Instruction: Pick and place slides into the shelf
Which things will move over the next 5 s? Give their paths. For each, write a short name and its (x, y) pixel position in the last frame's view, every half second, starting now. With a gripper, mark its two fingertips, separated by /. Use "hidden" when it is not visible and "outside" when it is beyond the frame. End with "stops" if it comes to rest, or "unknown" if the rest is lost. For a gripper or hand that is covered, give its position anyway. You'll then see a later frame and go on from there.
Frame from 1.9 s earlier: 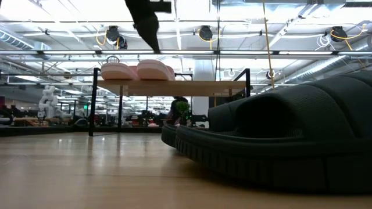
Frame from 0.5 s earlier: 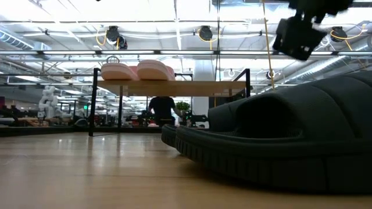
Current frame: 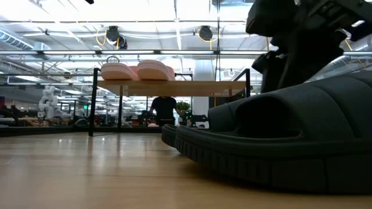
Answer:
black slide sandal: (238, 127) (238, 127) (238, 127) (237, 127) (234, 127) (224, 128) (211, 128) (203, 128) (195, 128) (183, 116) (209, 34)
robot's right gripper: (277, 101)/(261, 107) (259, 104)/(246, 107) (257, 117)/(245, 117) (256, 129)/(243, 129) (239, 123)/(228, 124) (225, 128)/(216, 129) (207, 121)/(203, 122) (203, 119)/(201, 119) (202, 119)/(202, 119) (198, 106)/(198, 106) (208, 34)/(208, 34)

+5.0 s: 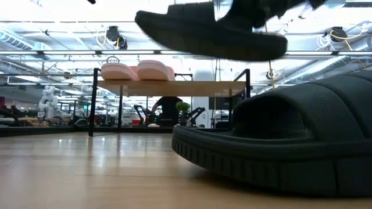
black slide sandal: (209, 34) (207, 16) (207, 23) (213, 13) (210, 9) (201, 21) (204, 26) (208, 36) (212, 40) (213, 45) (213, 47)
robot's left gripper: (96, 5)/(97, 2) (96, 5)/(98, 2) (96, 5)/(98, 1) (99, 3)/(101, 2) (99, 6)/(101, 6) (99, 7)/(101, 7) (99, 7)/(101, 7) (99, 7)/(101, 7) (99, 7)/(101, 7) (101, 7)/(102, 6) (102, 6)/(104, 5)
robot's right gripper: (208, 34)/(208, 34) (211, 5)/(211, 5) (213, 29)/(213, 29) (225, 7)/(225, 7) (217, 9)/(217, 9) (213, 16)/(213, 16) (216, 23)/(216, 23) (218, 30)/(218, 30) (225, 35)/(225, 35) (224, 40)/(224, 40) (225, 41)/(225, 41)

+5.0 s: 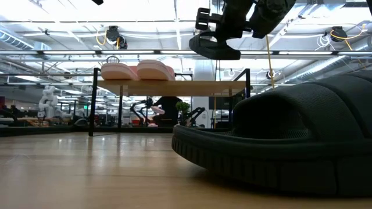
black slide sandal: (213, 47) (210, 45) (209, 42) (209, 42) (208, 41) (208, 39) (207, 38) stops
robot's left gripper: (102, 6)/(104, 5) (108, 2)/(110, 2) outside (162, 38)/(162, 34) (168, 22)/(170, 16) (173, 21)/(174, 12) (176, 31)/(177, 23) (181, 34)/(183, 26) (181, 35)/(182, 26) (179, 38)/(181, 29) (176, 47)/(183, 30)
robot's right gripper: (225, 41)/(225, 41) (223, 39)/(223, 39) (222, 37)/(222, 37) (222, 36)/(222, 36) (221, 35)/(221, 35) (220, 33)/(220, 33) stops

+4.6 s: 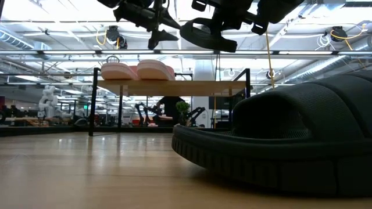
black slide sandal: (207, 37) (207, 36) (206, 36) (206, 36) (206, 37) (206, 39) (209, 40) (213, 41) (215, 53) (217, 62) (218, 64)
robot's left gripper: (179, 40)/(181, 30) (176, 47)/(183, 28) (182, 41)/(187, 21) (185, 39)/(191, 18) (187, 34)/(190, 26) (188, 29)/(188, 29) (184, 33)/(184, 32) (196, 40)/(196, 40) (203, 53)/(203, 53) (201, 54)/(201, 54) (203, 58)/(204, 57)
robot's right gripper: (220, 32)/(220, 32) (220, 31)/(220, 31) (220, 32)/(220, 32) (220, 32)/(220, 32) (220, 32)/(220, 32) (219, 30)/(219, 31) (215, 9)/(223, 14) outside outside outside outside

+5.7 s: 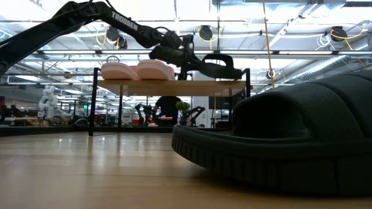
robot's left gripper: (206, 67)/(206, 66) (208, 73)/(208, 72) (206, 80)/(207, 78) (207, 81)/(207, 79) (205, 85)/(209, 78) (205, 86)/(210, 74) (199, 91)/(204, 80) (200, 89)/(205, 77) (203, 88)/(208, 76) (206, 85)/(211, 73) (201, 86)/(206, 75)

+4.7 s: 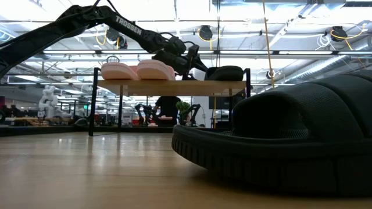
black slide sandal: (302, 141) (302, 141) (302, 141) (302, 141) (302, 141) (302, 141) (302, 141) (302, 141) (302, 141) (287, 119) (273, 96)
robot's left gripper: (206, 85)/(211, 73) (198, 81)/(203, 71) (178, 38)/(182, 27) (150, 14)/(154, 3) (149, 18)/(154, 7) stops
robot's right gripper: outside/(248, 1) outside/(248, 1) outside outside outside (335, 33)/(349, 68) (299, 61)/(314, 91) (305, 77)/(320, 104) (300, 80)/(315, 106) (282, 100)/(301, 133) (280, 103)/(282, 106)

